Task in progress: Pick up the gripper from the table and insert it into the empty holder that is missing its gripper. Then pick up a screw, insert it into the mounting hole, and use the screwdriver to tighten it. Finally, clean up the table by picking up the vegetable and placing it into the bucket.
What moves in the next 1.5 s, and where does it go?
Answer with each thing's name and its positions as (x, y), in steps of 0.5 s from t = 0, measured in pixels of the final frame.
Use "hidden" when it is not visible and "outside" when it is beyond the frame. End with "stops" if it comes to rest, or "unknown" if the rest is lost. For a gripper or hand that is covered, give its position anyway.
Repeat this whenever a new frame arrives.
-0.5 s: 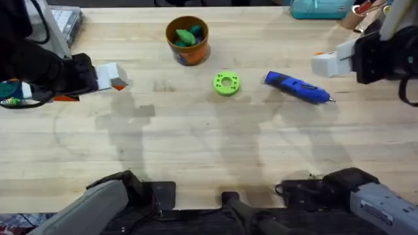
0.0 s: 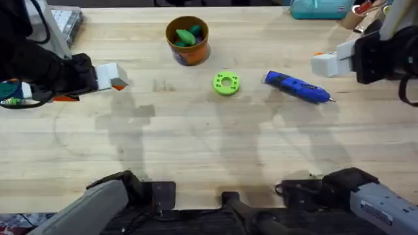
light green toy vegetable: (185, 37) (185, 37) (184, 29) (182, 22)

